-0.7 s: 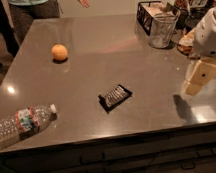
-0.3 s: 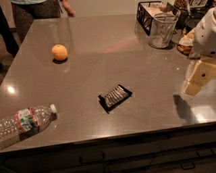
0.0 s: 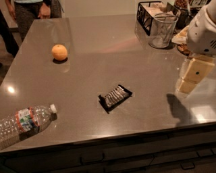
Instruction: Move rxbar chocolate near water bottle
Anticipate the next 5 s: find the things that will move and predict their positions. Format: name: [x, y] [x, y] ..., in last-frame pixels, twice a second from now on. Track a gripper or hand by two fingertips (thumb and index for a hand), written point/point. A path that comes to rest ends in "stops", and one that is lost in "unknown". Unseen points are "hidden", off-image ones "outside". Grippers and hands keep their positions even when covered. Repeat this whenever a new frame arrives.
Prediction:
black rxbar chocolate bar: [115, 98] [115, 98] [115, 98] [115, 98] [115, 98] [115, 98] [115, 98] [115, 98] [115, 98] [114, 94] [111, 86]
robot gripper: [181, 96]/[172, 41] [166, 95]/[155, 41] [150, 99]/[137, 48] [141, 109]/[125, 59] [132, 114]/[116, 66] [126, 116]/[110, 69] [122, 117]/[106, 72] [118, 115]/[106, 81] [114, 112]/[107, 89] [111, 103]/[108, 92] [107, 92]/[105, 83]
human hand on the left: [16, 18]/[15, 21] [11, 14]/[10, 17] outside outside outside [22, 15]/[21, 22] outside outside [10, 18]/[12, 24] [14, 11]/[13, 18] outside

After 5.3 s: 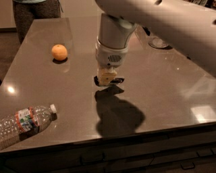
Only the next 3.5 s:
black rxbar chocolate bar: [109, 81] [97, 79] [82, 79] [67, 82] [55, 86] [49, 89] [46, 96] [44, 101]
robot gripper: [104, 84]/[103, 78] [91, 82]/[91, 76] [76, 82]/[76, 76] [60, 85]/[60, 79] [47, 89]/[48, 82] [42, 93]/[42, 86] [39, 99]/[40, 86] [39, 104]/[40, 84]
human hand on the left: outside outside [14, 20]/[15, 25] [16, 19]/[17, 24] [16, 18]/[17, 23] [4, 1]/[11, 15] outside outside

